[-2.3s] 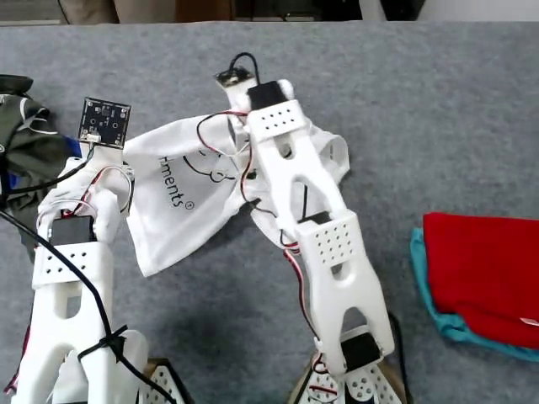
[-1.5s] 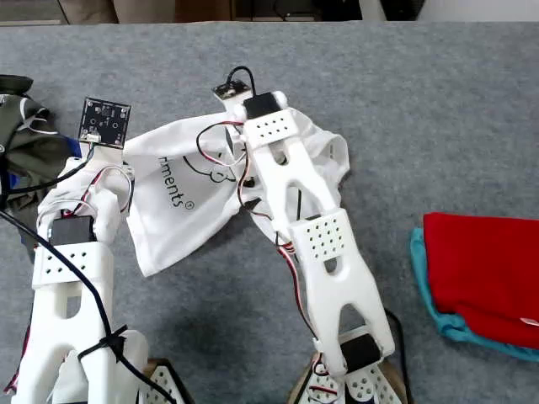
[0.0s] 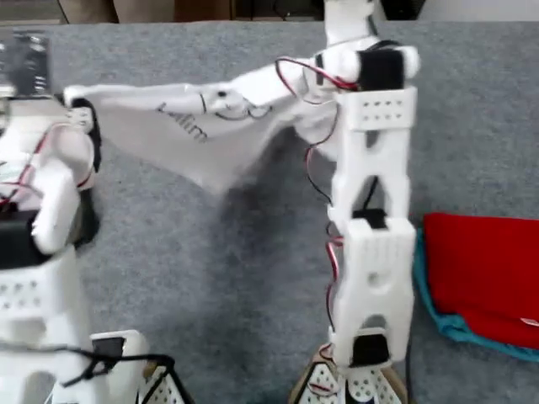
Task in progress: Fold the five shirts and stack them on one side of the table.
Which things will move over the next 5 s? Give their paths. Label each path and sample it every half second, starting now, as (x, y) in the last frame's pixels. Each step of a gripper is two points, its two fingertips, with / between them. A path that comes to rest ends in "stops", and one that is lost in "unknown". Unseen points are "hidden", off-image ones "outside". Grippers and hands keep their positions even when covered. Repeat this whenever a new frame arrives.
white printed T-shirt: (232, 126) (199, 194) (223, 218) (253, 220) stops
left gripper: (66, 98)/(76, 101) (19, 110)/(28, 112) (87, 133)/(95, 134) (151, 173)/(158, 174) (139, 184)/(146, 185) (132, 186)/(139, 187) (136, 190)/(143, 191) (141, 195)/(148, 196) (145, 198)/(152, 199) stops
right gripper: (320, 77)/(328, 76) (330, 145)/(342, 143) (316, 192)/(325, 189) (303, 209)/(310, 205) (310, 192)/(338, 179) (310, 199)/(345, 187) (303, 203)/(337, 194) (294, 204)/(328, 198) (288, 204)/(317, 200) (287, 204)/(299, 202) (294, 201)/(312, 198)

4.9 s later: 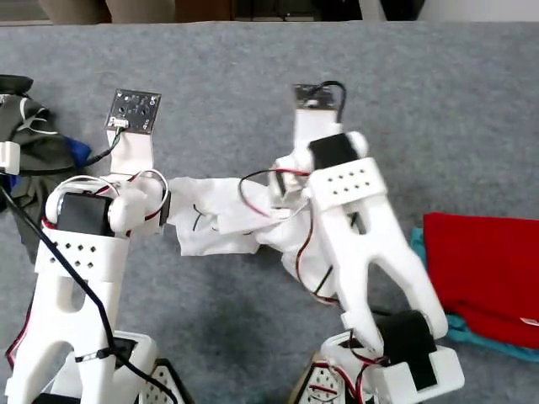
white printed T-shirt: (257, 221) (257, 221) (257, 221) (257, 221) (257, 221) (272, 215) (224, 238) (159, 269) (120, 283) stops
left gripper: (145, 198)/(152, 199) (145, 198)/(152, 199) (145, 198)/(152, 199) (145, 198)/(152, 199) (145, 198)/(152, 199) (139, 186)/(146, 188) (92, 186)/(101, 188) (36, 189)/(47, 191) (13, 173)/(25, 177) (19, 162)/(31, 165) (20, 159)/(32, 162)
right gripper: (291, 200)/(307, 198) (304, 202)/(331, 198) (306, 202)/(329, 198) (305, 203)/(317, 200) (307, 201)/(315, 199) (328, 139)/(337, 137) (334, 125)/(351, 123) (335, 127)/(361, 125) (266, 213)/(298, 193) (209, 285)/(241, 244) (185, 299)/(220, 246)

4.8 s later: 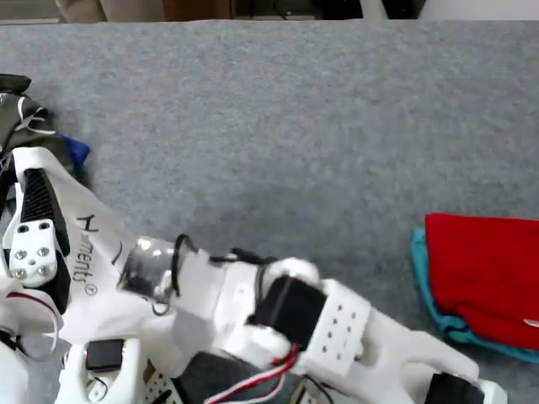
white printed T-shirt: (120, 279) (121, 277) (122, 275) (123, 273) (121, 274) (121, 274) (123, 273) (125, 271) (131, 265) (181, 237) (260, 213)
left gripper: (20, 159)/(32, 162) (21, 159)/(32, 162) (21, 159)/(33, 162) (22, 158)/(34, 162) (22, 158)/(34, 162) (22, 158)/(34, 162) (24, 157)/(37, 161) (27, 157)/(40, 160) (26, 155)/(39, 158) (27, 132)/(40, 136) (31, 130)/(42, 135)
right gripper: (192, 307)/(224, 257) (192, 283)/(220, 241) (204, 256)/(221, 232) (216, 229)/(222, 223) (264, 180)/(273, 168) (184, 286)/(204, 251) (194, 261)/(207, 240) (204, 236)/(211, 229) (233, 181)/(243, 173) (299, 126)/(312, 100) (446, 144)/(468, 120)

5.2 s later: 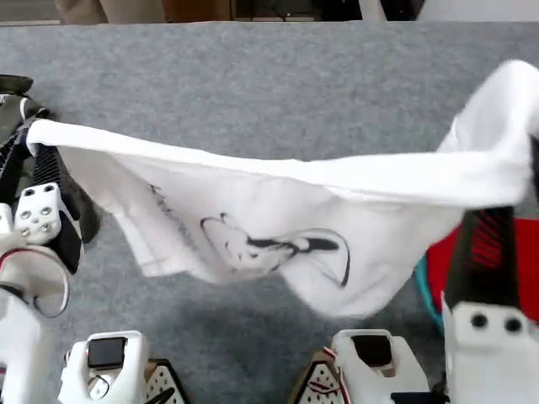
white printed T-shirt: (286, 212) (244, 209) (241, 195) (238, 181) (242, 196) (245, 211) (247, 218) (247, 220) stops
left gripper: (33, 130)/(44, 136) (16, 130)/(29, 135) (63, 134)/(73, 137) (110, 138)/(117, 139) (116, 168)/(122, 169) (121, 197)/(128, 198) (121, 212)/(128, 213) (118, 217)/(125, 219) (112, 226)/(125, 232) (105, 236)/(125, 248) (94, 218)/(131, 226)
right gripper: (497, 156)/(524, 136) (459, 84)/(483, 61) (388, 84)/(404, 72) (318, 84)/(325, 82) (313, 142)/(321, 140) (309, 201)/(316, 197) (314, 242)/(321, 239) (326, 273)/(333, 271) (331, 276)/(343, 274) (334, 273)/(354, 269) (334, 259)/(363, 253)

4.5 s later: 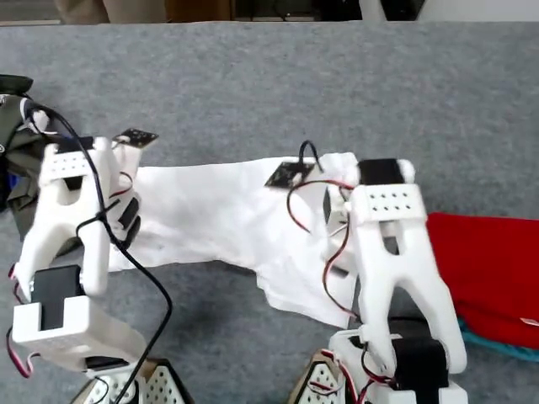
left gripper: (105, 236)/(125, 248) (94, 218)/(131, 226) (89, 209)/(135, 214) (90, 210)/(136, 215) (87, 215)/(132, 221) (91, 226)/(135, 233) stops
right gripper: (334, 273)/(354, 269) (334, 259)/(363, 253) (336, 258)/(369, 249) (332, 277)/(362, 262) (296, 323)/(317, 291) (285, 315)/(305, 287) (290, 312)/(296, 304) (292, 280)/(299, 272) (295, 249)/(301, 243) (303, 218)/(309, 211) (317, 220)/(326, 203)

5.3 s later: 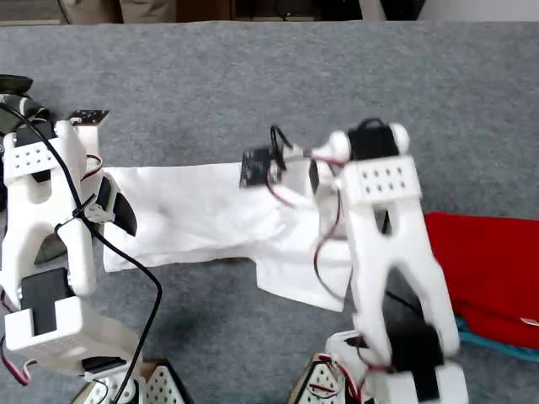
left gripper: (91, 228)/(135, 237) (90, 234)/(136, 244) (89, 236)/(136, 246) (89, 236)/(136, 246) (90, 236)/(137, 247) (91, 240)/(137, 252) (91, 241)/(137, 252) (91, 241)/(137, 252) (91, 241)/(137, 253) (91, 242)/(137, 254) (87, 231)/(140, 235)
right gripper: (325, 237)/(338, 210) (294, 290)/(309, 264) (283, 295)/(296, 273) (284, 267)/(294, 253) (288, 239)/(294, 231) (298, 210)/(304, 201) (305, 213)/(314, 193) (301, 242)/(313, 215) (284, 278)/(295, 253) (279, 232)/(287, 215) (272, 201)/(282, 180)

